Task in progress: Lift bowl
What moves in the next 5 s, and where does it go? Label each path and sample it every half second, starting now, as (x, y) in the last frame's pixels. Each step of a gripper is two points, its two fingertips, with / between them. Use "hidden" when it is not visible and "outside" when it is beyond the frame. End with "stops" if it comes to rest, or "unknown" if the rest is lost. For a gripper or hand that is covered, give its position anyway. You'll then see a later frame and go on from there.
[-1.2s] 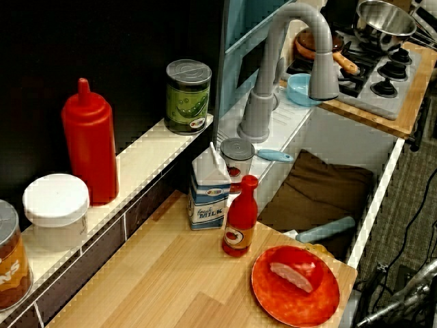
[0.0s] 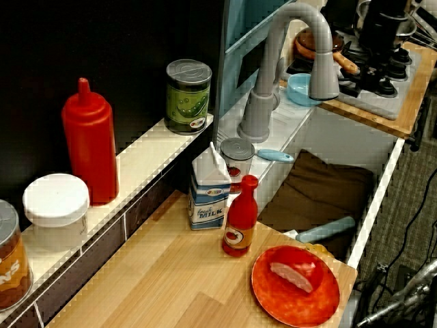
black robot gripper: (365, 90)/(369, 83) (351, 92)/(357, 84) (335, 94)/(340, 84) (322, 97)/(325, 84) (322, 102)/(323, 85) (322, 106)/(321, 87) (322, 111)/(318, 89) (321, 112)/(316, 89) (319, 114)/(313, 90) (317, 118)/(310, 92) (316, 119)/(309, 95)

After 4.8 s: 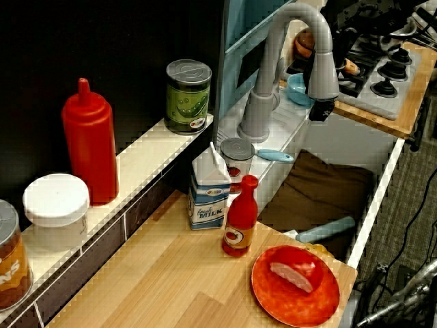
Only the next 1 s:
black robot gripper: (315, 120)/(308, 93) (317, 119)/(312, 98) (318, 118)/(315, 103)

